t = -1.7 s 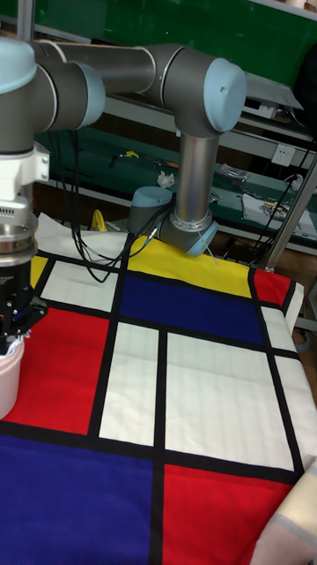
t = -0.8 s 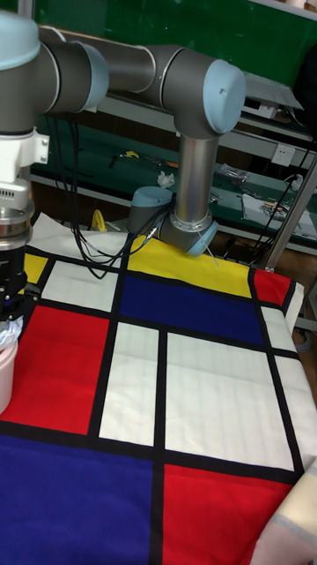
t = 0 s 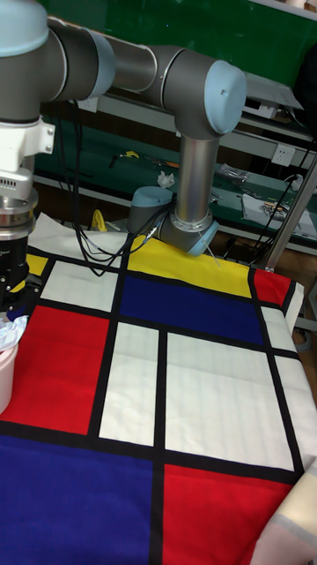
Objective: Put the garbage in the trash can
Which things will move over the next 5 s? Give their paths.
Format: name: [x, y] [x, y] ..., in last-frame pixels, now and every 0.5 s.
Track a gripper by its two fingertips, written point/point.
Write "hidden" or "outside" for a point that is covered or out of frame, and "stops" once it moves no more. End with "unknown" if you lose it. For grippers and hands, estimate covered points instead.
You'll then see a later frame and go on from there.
black two-finger gripper: [0, 327]/[0, 328] [0, 333]/[2, 333] [0, 339]/[4, 339] [0, 342]/[4, 342] [0, 341]/[2, 341] [0, 340]/[0, 340] [0, 336]/[0, 336] [0, 334]/[1, 335] [0, 336]/[1, 337] [0, 340]/[1, 341] [0, 344]/[0, 345]

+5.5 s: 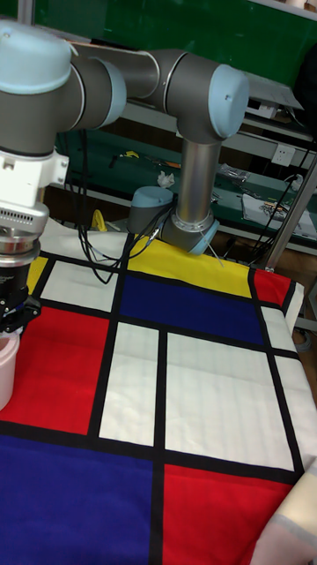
crumpled white paper: [9, 329] [10, 327] [11, 327] [11, 327] [19, 326] [30, 332] [33, 356] [36, 379] [37, 384] stops
black two-finger gripper: [0, 349]/[0, 350] [0, 334]/[0, 335] [0, 334]/[0, 335] [0, 335]/[0, 336] [0, 340]/[0, 341] [0, 344]/[0, 345] [0, 342]/[0, 343] [0, 339]/[0, 340] [3, 340]/[7, 341] [14, 351]/[18, 352] [17, 358]/[31, 358]

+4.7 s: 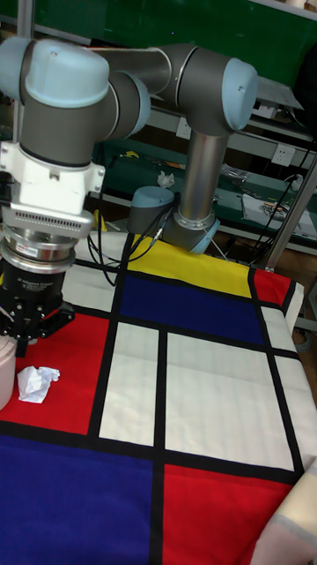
pink trash can: [7, 367] [6, 367] [5, 367] [4, 366] [2, 365] [2, 360] [1, 357] [1, 357] [1, 359] [1, 362] hidden
black two-finger gripper: [18, 356]/[23, 356] [17, 359]/[37, 359] [15, 362]/[51, 362] [13, 364]/[63, 364] [11, 366]/[71, 366] [12, 370]/[69, 372] [12, 373]/[67, 375] [11, 373]/[65, 377] [10, 372]/[62, 377] [9, 369]/[57, 375] [5, 366]/[53, 373]

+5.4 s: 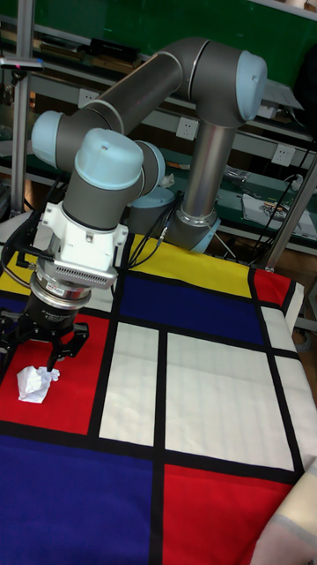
black two-finger gripper: [1, 364]/[49, 371] [3, 360]/[50, 367] [5, 355]/[51, 361] [7, 350]/[52, 356] [16, 353]/[60, 357] [25, 355]/[69, 357] [22, 359]/[68, 361] [20, 364]/[66, 367] [20, 368]/[62, 371] [22, 368]/[62, 371] [24, 366]/[65, 368]

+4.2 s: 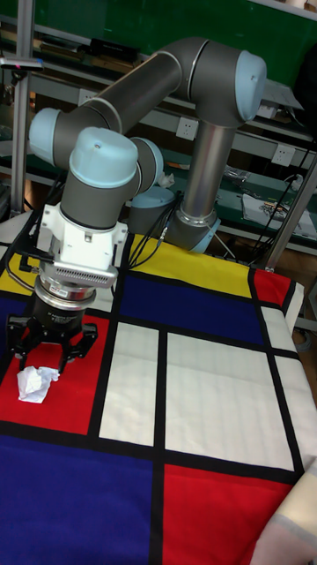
black two-finger gripper: [21, 370]/[60, 373] [23, 367]/[64, 370] [24, 364]/[67, 367] [25, 366]/[68, 368] [24, 377]/[68, 376] [20, 396]/[65, 394] [19, 399]/[63, 398] [16, 400]/[60, 399] [12, 397]/[57, 397] [12, 396]/[50, 395] [17, 394]/[40, 393]

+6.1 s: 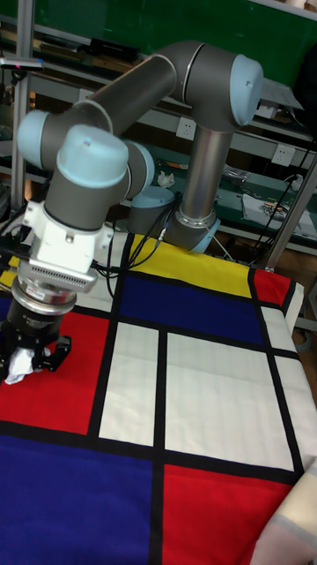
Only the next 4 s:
crumpled white paper: [22, 363] [15, 349] [7, 331] [3, 324] [1, 320] hidden hidden hidden hidden
black two-finger gripper: [4, 378]/[30, 377] [2, 363]/[22, 363] [0, 344]/[12, 345] [0, 332]/[5, 334] [0, 325]/[0, 327] [0, 326]/[0, 329] [0, 328]/[0, 330] stops

